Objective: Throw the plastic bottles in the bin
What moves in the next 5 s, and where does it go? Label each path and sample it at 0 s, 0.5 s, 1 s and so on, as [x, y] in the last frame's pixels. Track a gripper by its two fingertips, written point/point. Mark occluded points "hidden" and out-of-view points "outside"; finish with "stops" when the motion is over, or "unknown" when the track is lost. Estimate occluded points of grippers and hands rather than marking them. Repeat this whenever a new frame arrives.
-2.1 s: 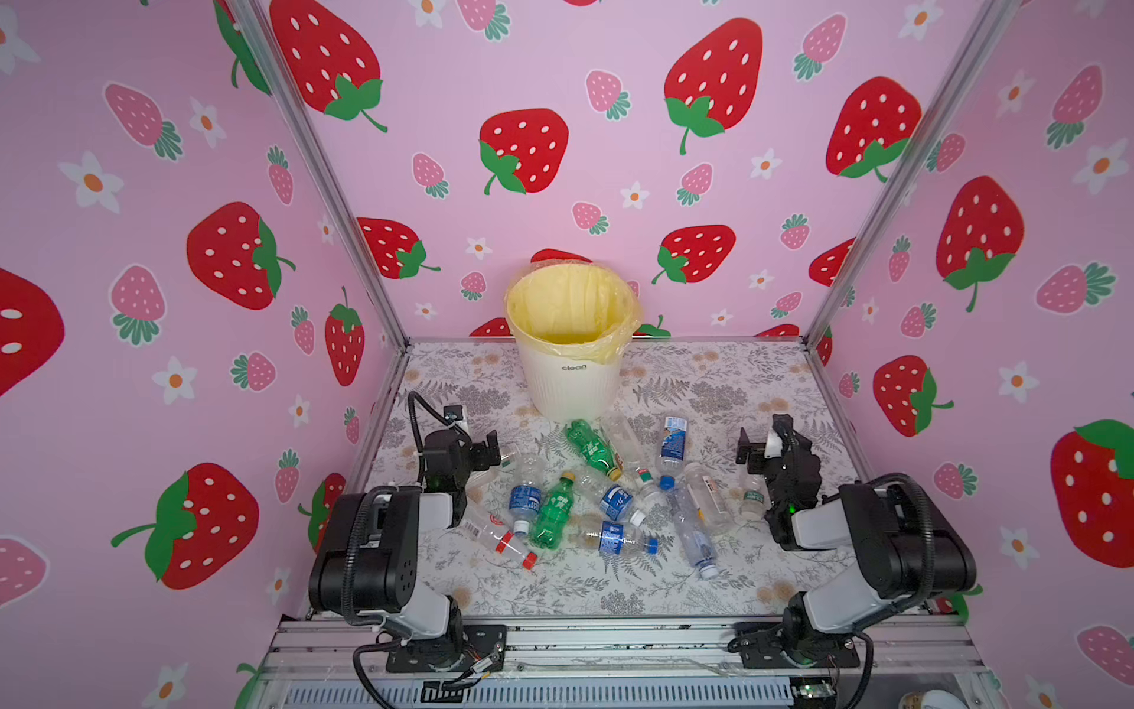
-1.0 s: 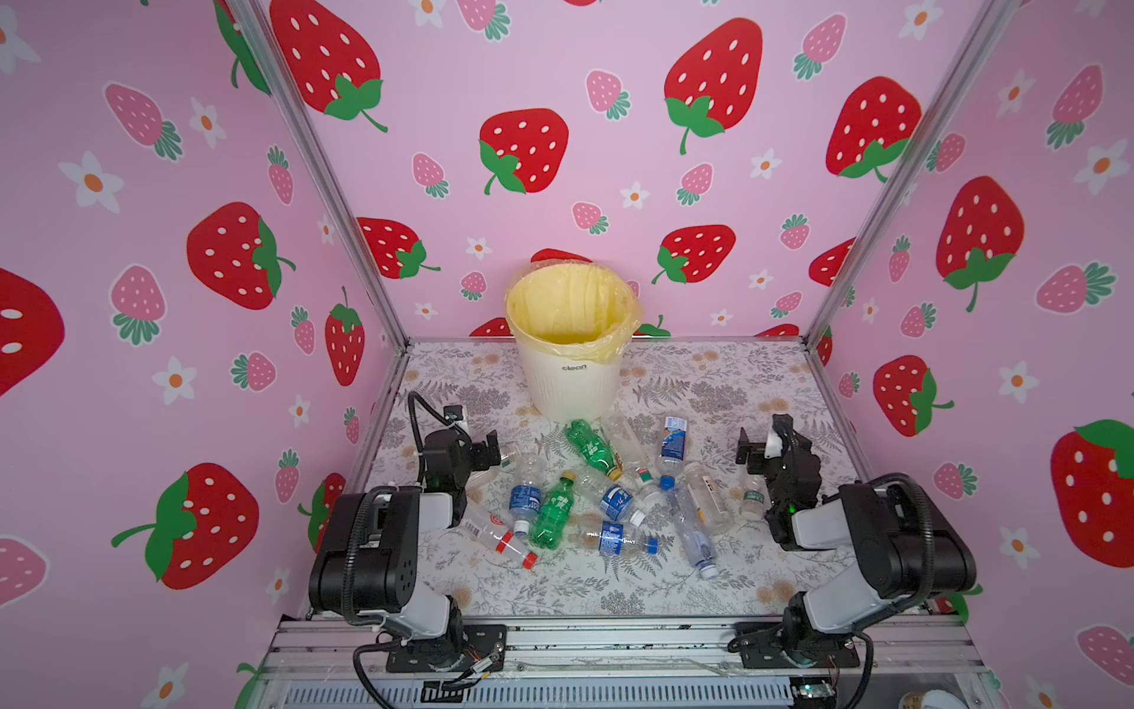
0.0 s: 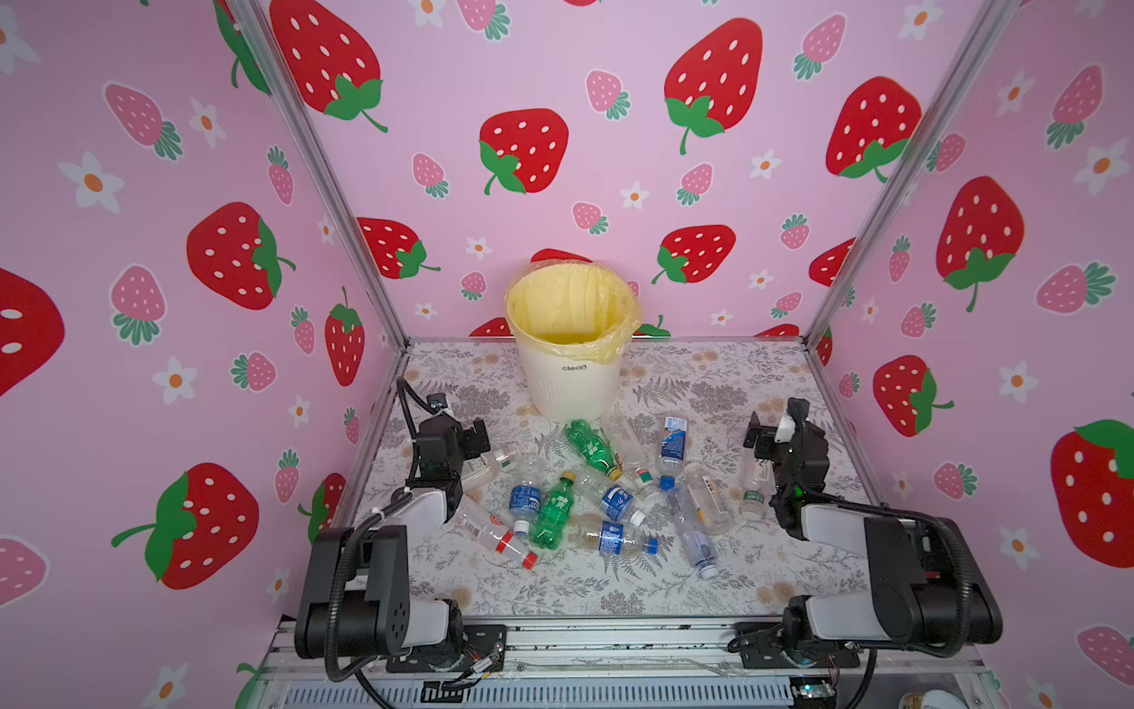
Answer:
clear bottle with green cap: [757, 475] [757, 475] [757, 475] [757, 475] [757, 472] [758, 442] [744, 402] [716, 392] [696, 388] [692, 380] [626, 325]
robot's left gripper: [436, 428]/[477, 420] [423, 433]/[464, 411] [475, 440]/[510, 416] [472, 431]/[513, 412] [461, 430]/[501, 410] [468, 448]/[506, 426] [472, 456]/[508, 431] stops
robot's right gripper: [756, 413]/[800, 420] [754, 404]/[796, 416] [746, 449]/[788, 463] [744, 462]/[777, 475] [745, 461]/[766, 469] [747, 427]/[767, 434] [724, 388]/[744, 388] [696, 381]/[715, 377] [686, 377]/[705, 372] [687, 384]/[707, 379] [631, 286]/[653, 279]

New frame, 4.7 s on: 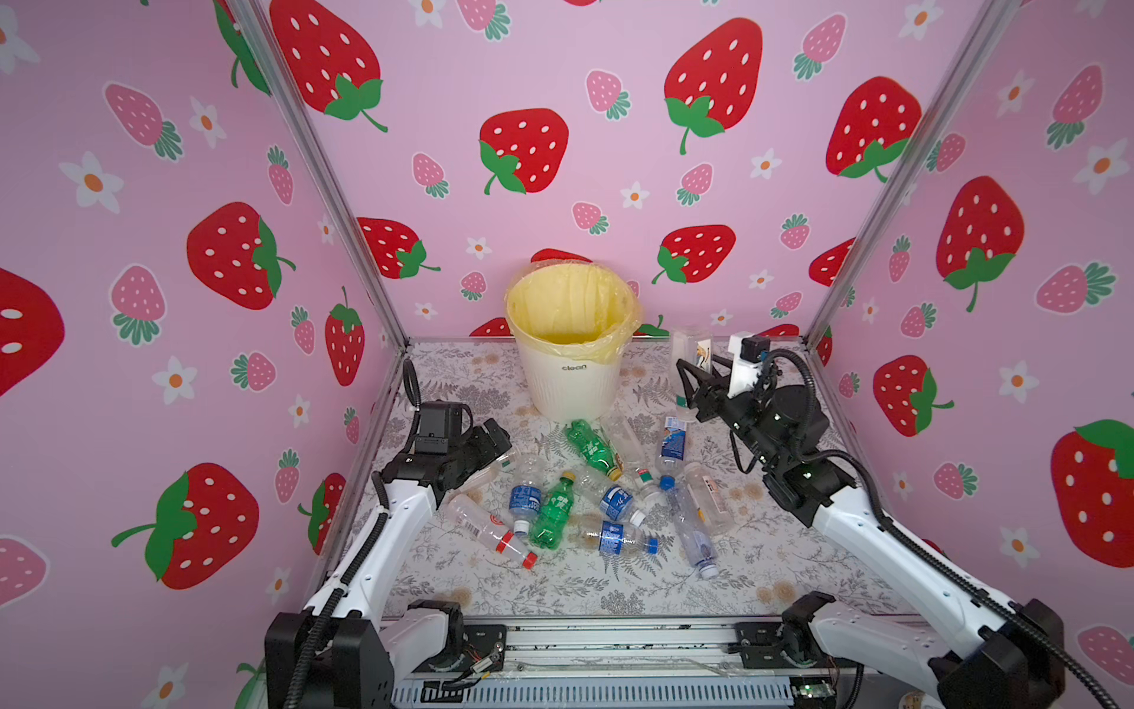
clear bottle with green cap: [687, 370] [585, 294] hidden hidden hidden hidden hidden hidden hidden hidden hidden
robot's left gripper: [471, 460]/[505, 434] [470, 460]/[503, 433] [469, 464]/[502, 436] [468, 466]/[502, 439] [461, 484]/[496, 454] [457, 531]/[493, 495] [471, 555]/[507, 520] [479, 566]/[514, 531] [482, 565]/[510, 537] [486, 558]/[503, 540] [482, 560]/[498, 544]
robot's right gripper: [679, 363]/[699, 357] [579, 239]/[619, 230] [608, 308]/[649, 298] [653, 370]/[693, 365] [663, 417]/[700, 413] [671, 439]/[708, 439] [686, 453]/[723, 458] [682, 453]/[720, 458] [685, 452]/[722, 458] stops

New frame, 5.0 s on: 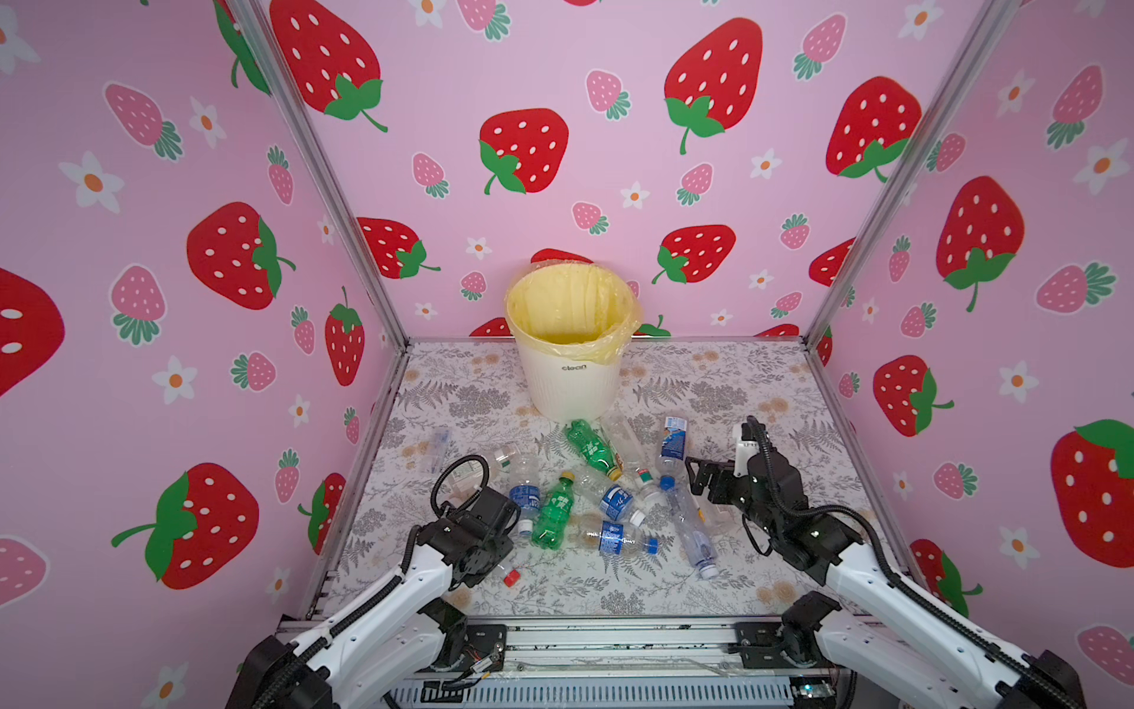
clear bottle with red cap: [480, 541] [475, 516] [479, 471] [482, 413] [473, 374] [461, 344] [468, 291] [585, 317] hidden hidden hidden
robot's left gripper: [482, 560]/[498, 544] [477, 531]/[495, 517] [488, 481]/[509, 472] [486, 431]/[505, 422] [484, 388]/[500, 378] [476, 380]/[491, 370] [481, 315]/[499, 305] [523, 279]/[564, 265] [476, 285]/[524, 271] [452, 362]/[497, 346] [452, 404]/[494, 387]

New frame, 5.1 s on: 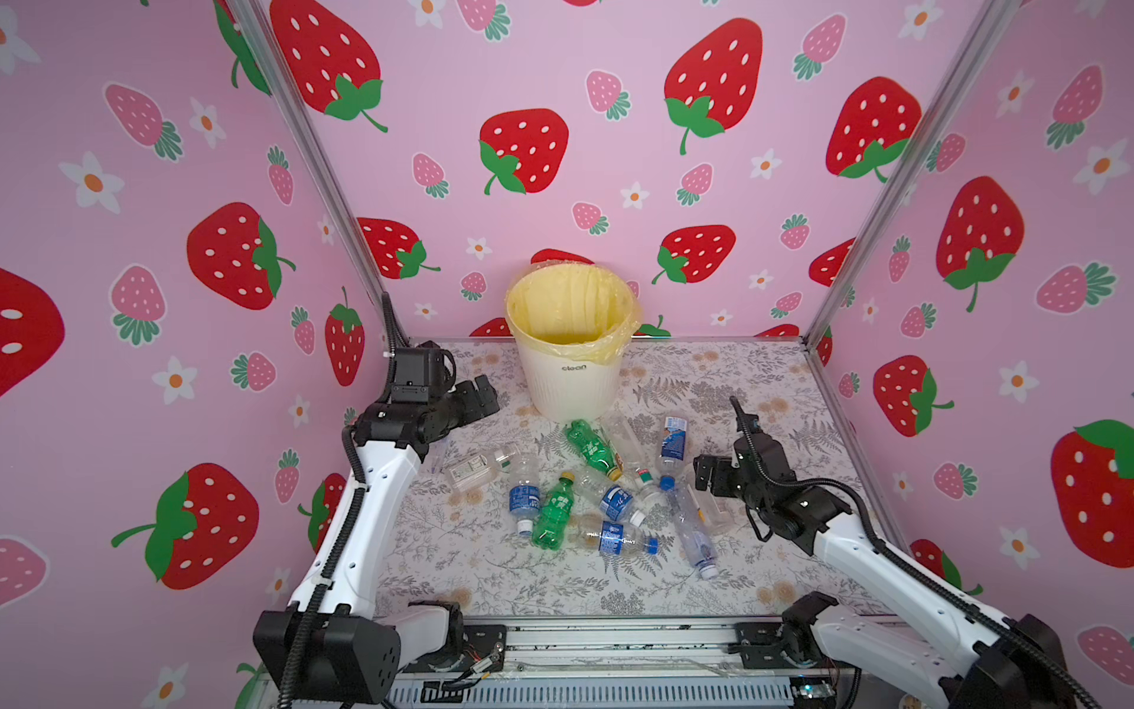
clear bottle with orange label: [707, 496] [707, 496] [707, 496] [707, 496] [707, 496] [707, 496] [707, 496] [713, 493] [721, 481] [733, 463] [740, 439]
robot's left gripper: [450, 409]/[493, 392] [451, 424]/[494, 407] [452, 430]/[491, 411] stops
robot's right gripper: [697, 460]/[739, 466] [696, 470]/[739, 473] [690, 484]/[732, 484] [692, 489]/[729, 489] [693, 488]/[728, 488] [692, 489]/[725, 489] [694, 493]/[723, 493] [700, 492]/[724, 492] [708, 481]/[731, 483] [722, 461]/[744, 465] [727, 438]/[750, 441]

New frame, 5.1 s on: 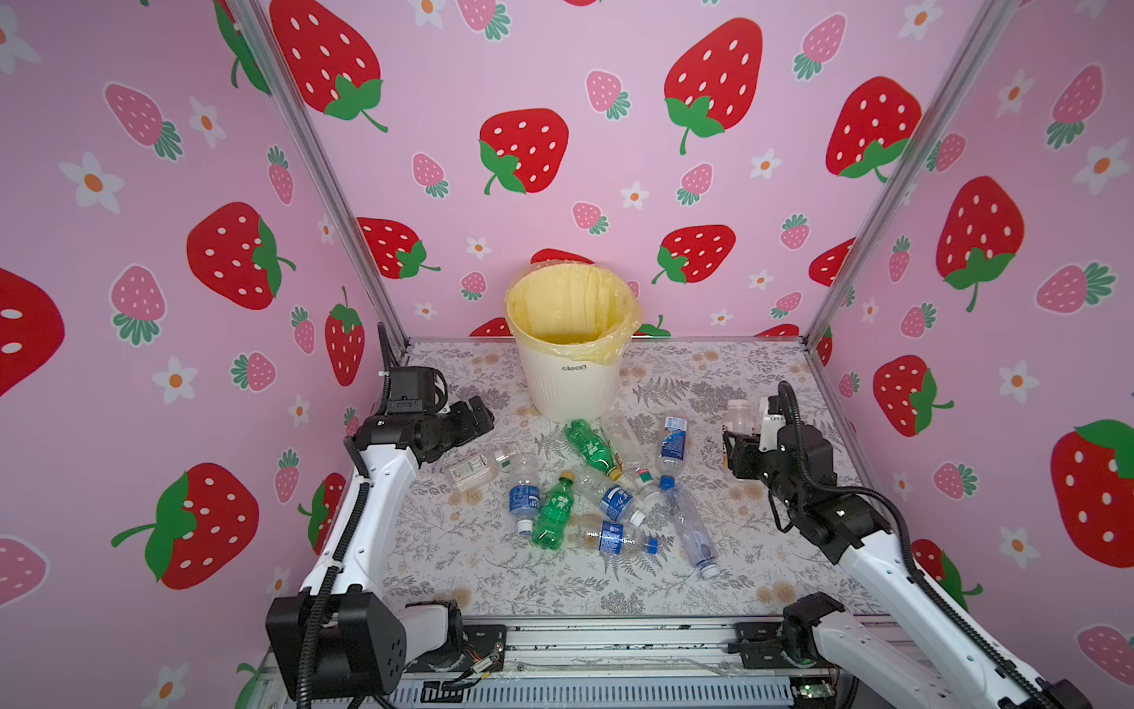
clear bottle with orange label: [741, 436] [732, 402] [712, 381] [698, 360] [675, 332] [604, 323] hidden hidden hidden hidden hidden
robot's left gripper: [452, 436]/[491, 416] [452, 437]/[491, 416] [452, 437]/[491, 416] [452, 437]/[491, 416] [450, 436]/[488, 415] [447, 437]/[484, 413] [446, 435]/[483, 412] [447, 431]/[483, 408] [450, 429]/[488, 412] [465, 420]/[507, 421] [462, 435]/[501, 454]
robot's right gripper: [727, 434]/[750, 437] [722, 401]/[744, 402] [703, 381]/[724, 378] [689, 360]/[710, 357] [668, 334]/[689, 331] [586, 247]/[625, 239] [597, 302]/[636, 295] [642, 350]/[682, 347] [663, 397]/[703, 392] [677, 437]/[716, 428] [683, 440]/[723, 429]

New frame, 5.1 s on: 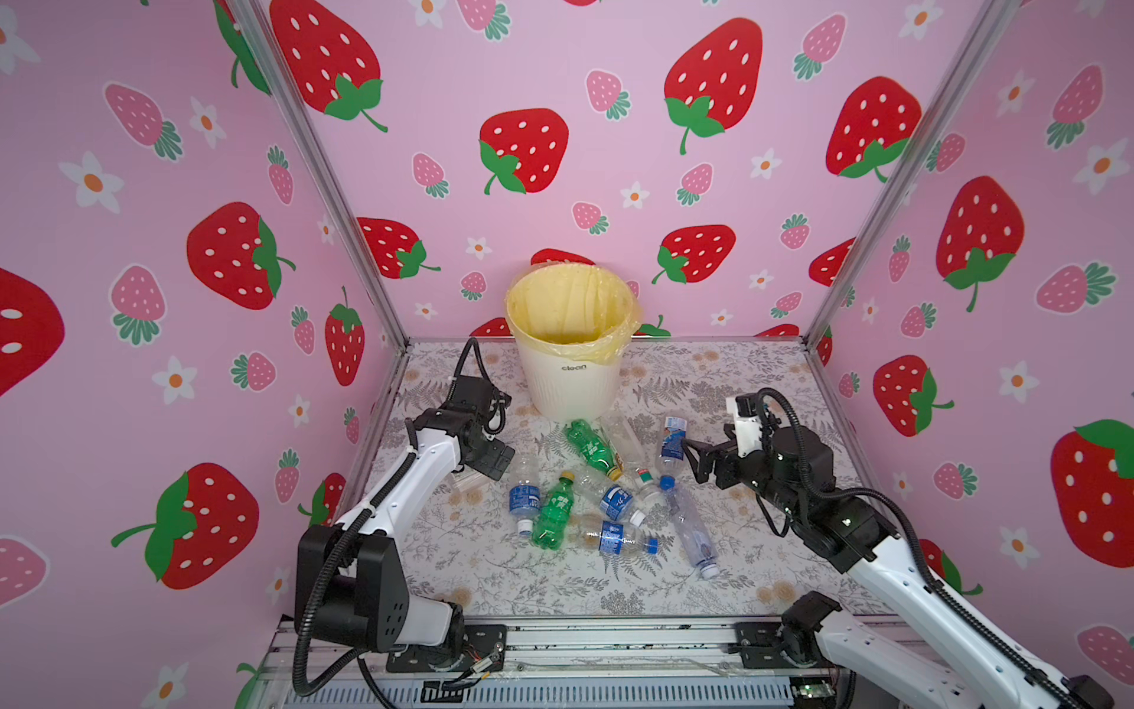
clear bottle with white label: [480, 468] [480, 468] [480, 468] [480, 468] [480, 468] [478, 465] [477, 459] [476, 445] [480, 427] [482, 404] [477, 378]
robot's left gripper: [462, 441]/[500, 462] [468, 446]/[503, 468] [462, 451]/[497, 470] [462, 455]/[497, 473] [465, 465]/[495, 479] [468, 467]/[492, 478] [470, 461]/[490, 469] [469, 449]/[491, 454] [475, 433]/[497, 433] [482, 416]/[504, 414] [476, 390]/[500, 390]
robot's right gripper: [682, 441]/[722, 430] [684, 441]/[723, 430] [684, 441]/[722, 431] [684, 440]/[723, 430] [684, 441]/[723, 430] [687, 441]/[725, 432] [686, 443]/[724, 435] [684, 445]/[723, 439] [688, 449]/[727, 445] [684, 458]/[724, 458] [678, 455]/[718, 458]

